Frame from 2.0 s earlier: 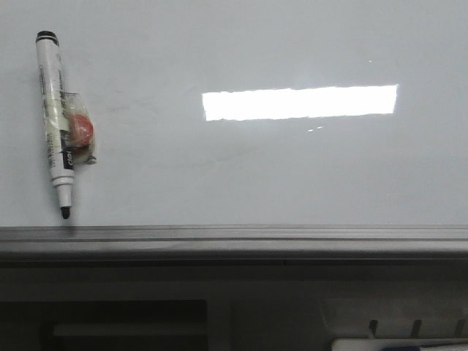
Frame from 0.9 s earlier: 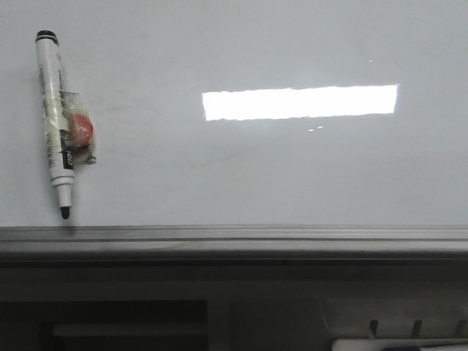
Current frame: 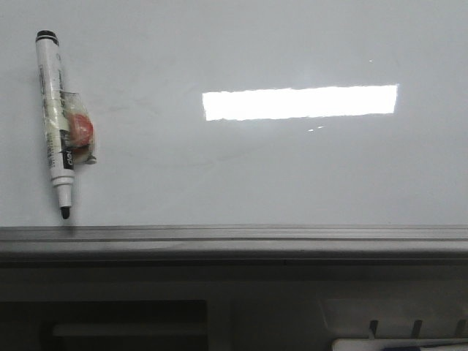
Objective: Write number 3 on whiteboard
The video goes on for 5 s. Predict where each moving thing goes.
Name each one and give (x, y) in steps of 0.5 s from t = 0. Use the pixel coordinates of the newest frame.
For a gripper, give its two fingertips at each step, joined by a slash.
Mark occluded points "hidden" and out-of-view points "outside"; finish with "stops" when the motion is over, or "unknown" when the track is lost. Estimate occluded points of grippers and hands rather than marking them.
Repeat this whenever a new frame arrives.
white marker with taped red magnet: (57, 123) (57, 123) (57, 123) (57, 123) (57, 123) (58, 123) (78, 126) (103, 130) (116, 171) (125, 203) (124, 203)
left gripper: outside outside outside outside (73, 152)/(48, 149) (92, 157)/(58, 150) (98, 183)/(68, 171) (101, 213)/(79, 197) (92, 254)/(76, 225) (85, 284)/(75, 246) (85, 284)/(74, 246)
right gripper: outside outside outside outside outside outside outside outside outside (203, 202)/(218, 178) (76, 224)/(91, 198)

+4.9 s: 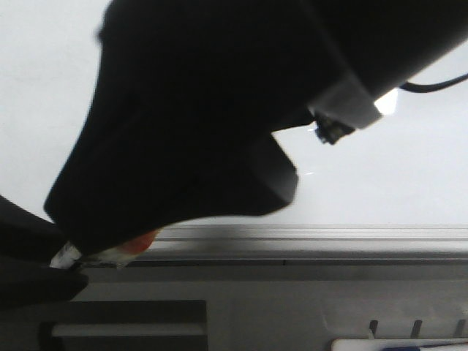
white marker with taped red magnet: (124, 203) (121, 204) (144, 112) (167, 20) (183, 1) (204, 5) (200, 56) (181, 122) (159, 127) (138, 117) (117, 107)
right gripper: (66, 230)/(84, 201) (116, 199)/(117, 183) outside outside outside outside (219, 42)/(212, 31) (197, 101)/(191, 88) (176, 97)/(169, 83) (155, 83)/(148, 68) (134, 76)/(126, 60)

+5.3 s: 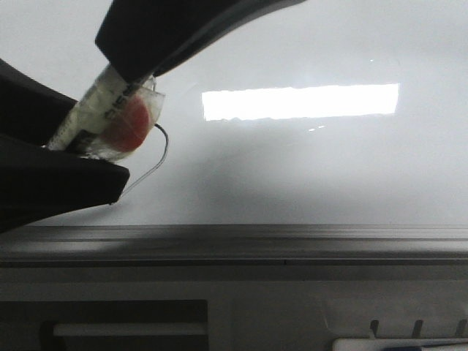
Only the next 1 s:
white marker with taped red magnet: (105, 101) (125, 119) (127, 119)
left gripper: (124, 184)/(82, 121) (121, 187)/(99, 133) (118, 180)/(97, 142)
right gripper: (121, 72)/(113, 55) (137, 93)/(131, 76) (137, 90)/(132, 75)

